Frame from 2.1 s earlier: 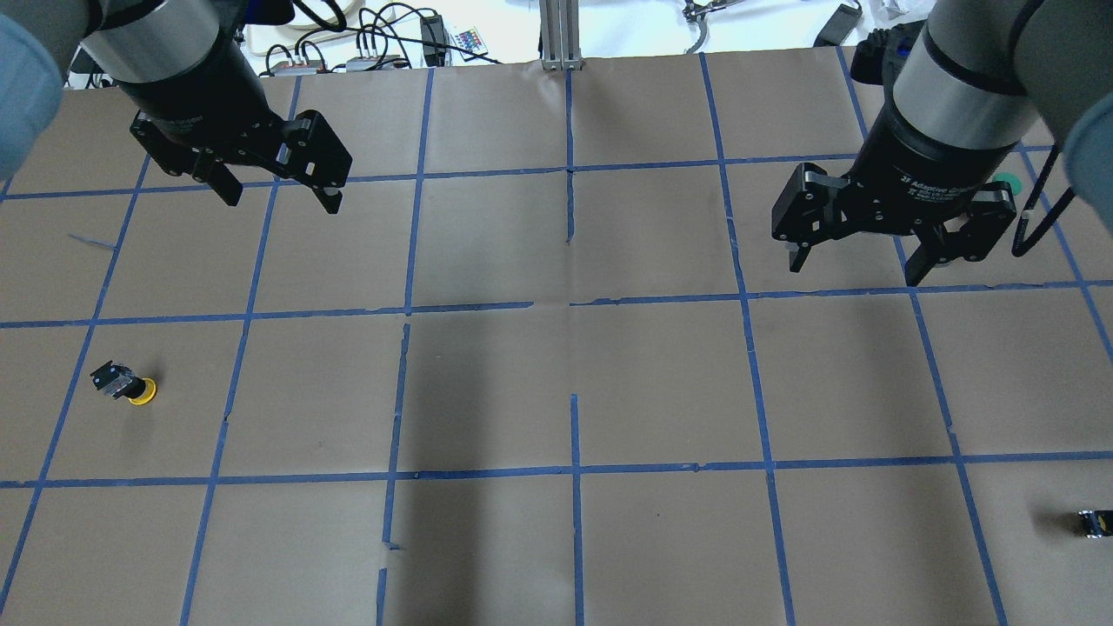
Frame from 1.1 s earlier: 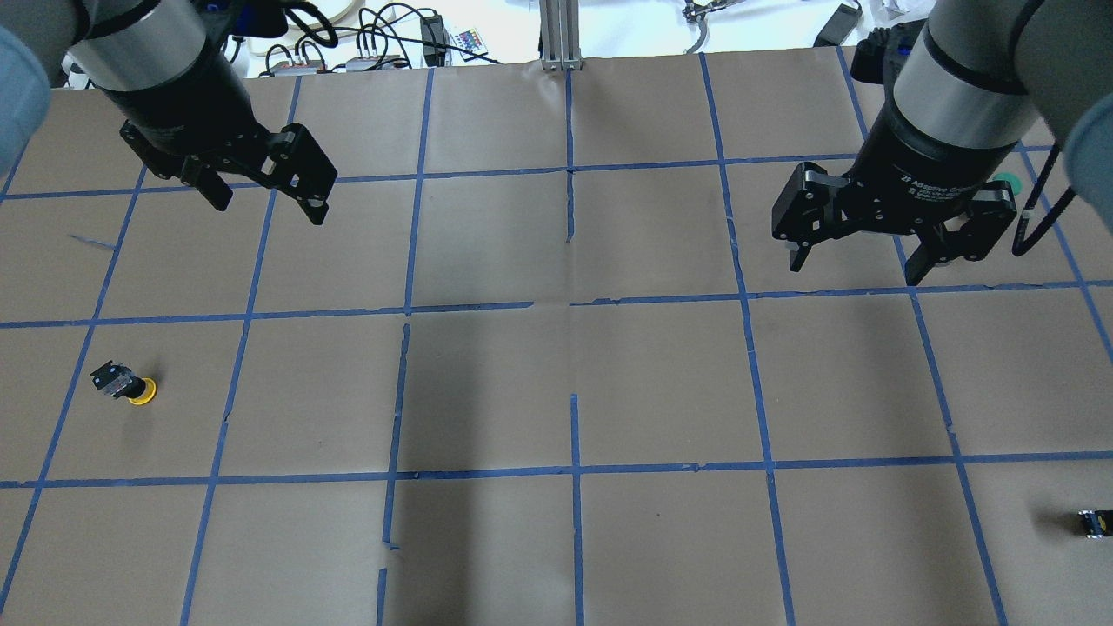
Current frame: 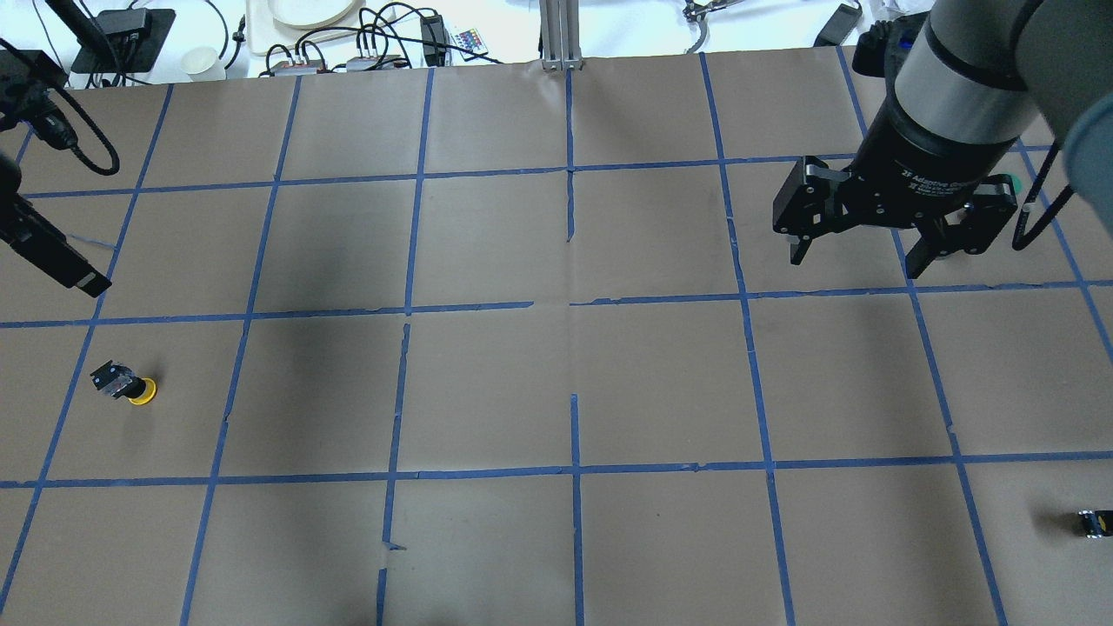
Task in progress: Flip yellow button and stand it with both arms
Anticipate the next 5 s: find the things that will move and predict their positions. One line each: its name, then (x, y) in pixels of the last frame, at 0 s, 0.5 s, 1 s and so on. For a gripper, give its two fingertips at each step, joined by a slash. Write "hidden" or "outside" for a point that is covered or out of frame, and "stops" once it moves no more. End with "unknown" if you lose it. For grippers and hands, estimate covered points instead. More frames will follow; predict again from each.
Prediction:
yellow push button: (125, 384) (125, 384) (125, 384) (125, 384) (125, 384) (125, 384) (125, 384) (122, 373) (203, 313) (302, 242) (400, 169)
robot's left gripper: (56, 246)/(101, 288) (45, 304)/(81, 351) (65, 334)/(85, 384) (78, 345)/(98, 394) (88, 351)/(111, 398) (94, 356)/(115, 396) (99, 364)/(115, 394) (99, 363)/(109, 379) (151, 323)/(162, 337) (270, 226)/(281, 238) (418, 120)/(427, 131)
robot's right gripper: (794, 260)/(900, 274) (796, 255)/(901, 269) (797, 251)/(902, 265) (797, 250)/(902, 265) (798, 250)/(903, 265) (798, 250)/(903, 265) (798, 252)/(903, 268) (792, 252)/(898, 277) (737, 225)/(826, 283) (705, 209)/(776, 286) (702, 154)/(747, 253)

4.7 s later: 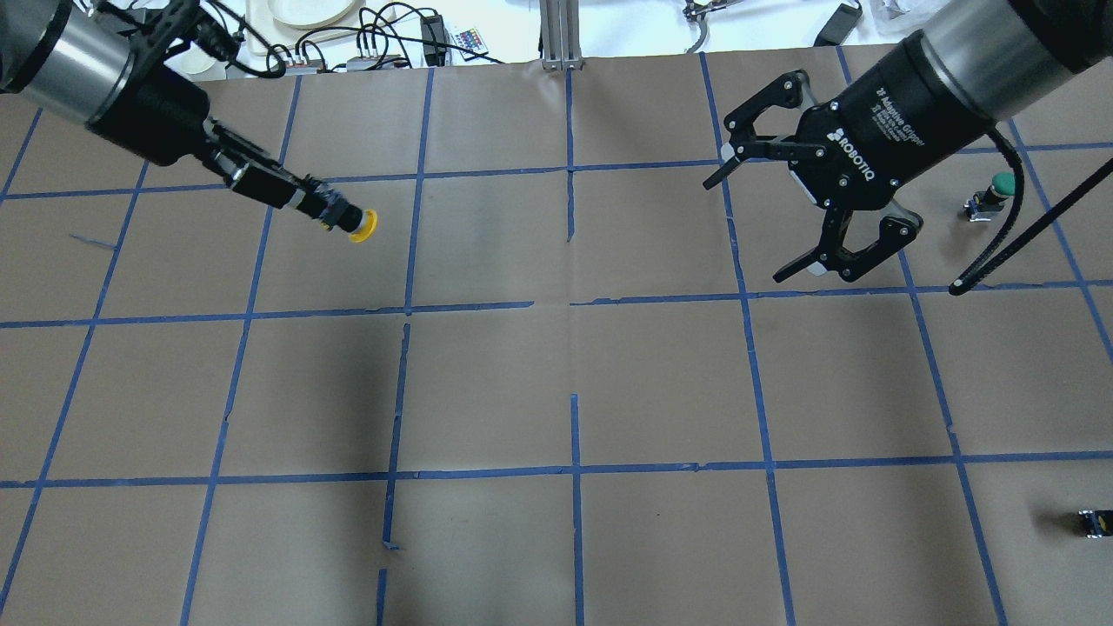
yellow push button: (341, 214) (438, 140) (535, 66) (598, 23) (630, 7) stops
robot's left gripper: (333, 183)/(343, 195) (468, 85)/(477, 95) (514, 45)/(524, 35) (560, 31)/outside (584, 14)/outside (590, 10)/outside (590, 8)/outside (590, 7)/outside (590, 3)/outside (591, 1)/outside (579, 14)/outside
robot's right gripper: (706, 187)/(765, 275) (707, 130)/(741, 234) (735, 89)/(751, 196) (723, 47)/(729, 157) outside/(710, 114) outside/(670, 95) outside/(663, 68) outside/(660, 52) outside/(651, 35) outside outside

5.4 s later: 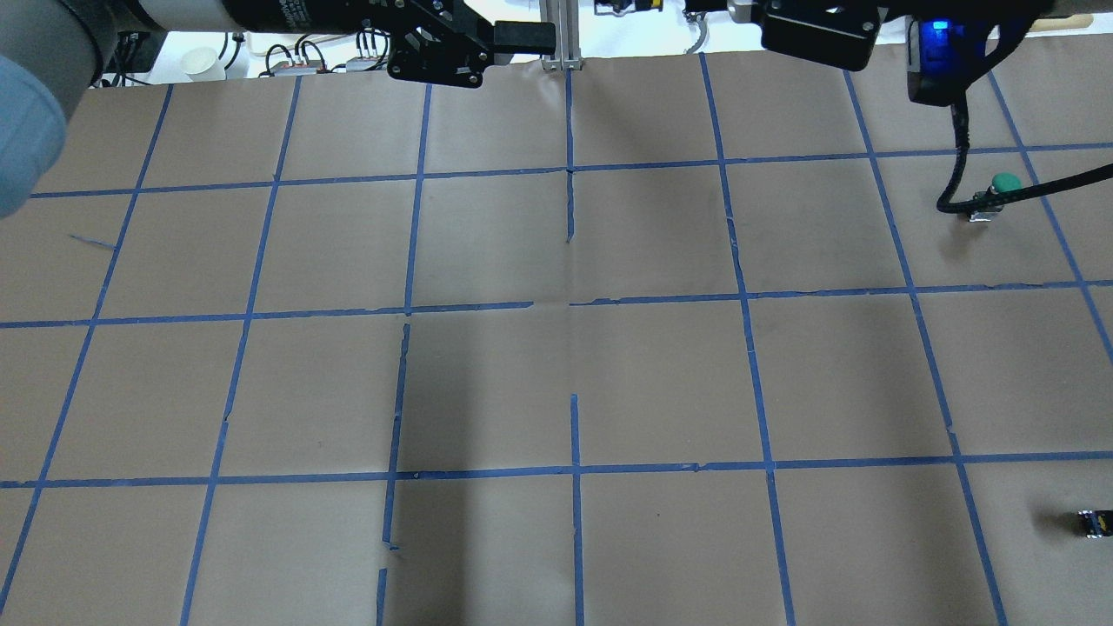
yellow push button: (649, 0) (712, 60) (836, 217) (938, 271) (996, 289) (1033, 310) (1048, 324) (1046, 329) (1040, 330) (1035, 332) (1030, 335)
robot's left gripper: (563, 36)/outside (545, 45)/outside (478, 108)/(528, 23) (365, 168)/(442, 132) (243, 169)/(336, 157) (213, 167)/(309, 161) (216, 175)/(312, 170) (218, 176)/(314, 171) (207, 175)/(305, 173) (209, 176)/(306, 175) (214, 189)/(310, 188)
robot's right gripper: outside (742, 41)/(746, 93) (831, 205)/(862, 239) (928, 254)/(964, 262) (978, 278)/(1010, 276) (1024, 298)/(1053, 294) (1038, 315)/(1065, 311) (1039, 319)/(1065, 315) (1028, 319)/(1053, 315) stops

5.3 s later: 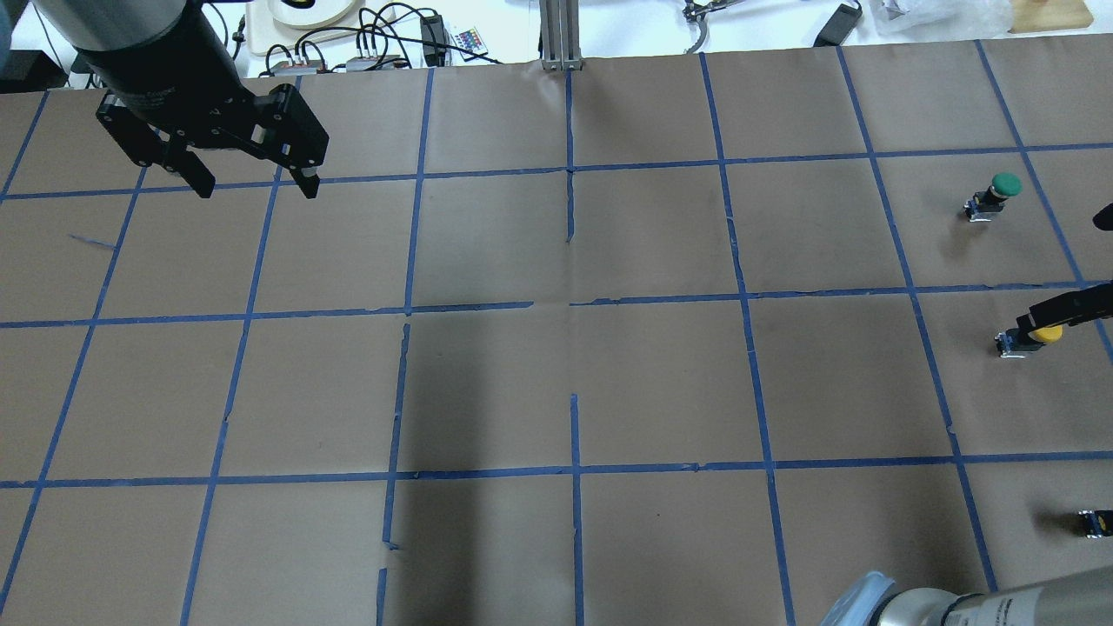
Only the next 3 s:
robot's right gripper: (1021, 322)/(1062, 316) (1045, 320)/(1110, 313) (1025, 307)/(1110, 314) (992, 270)/(1093, 285) (845, 265)/(944, 278) (767, 291)/(865, 296) (782, 260)/(881, 263)

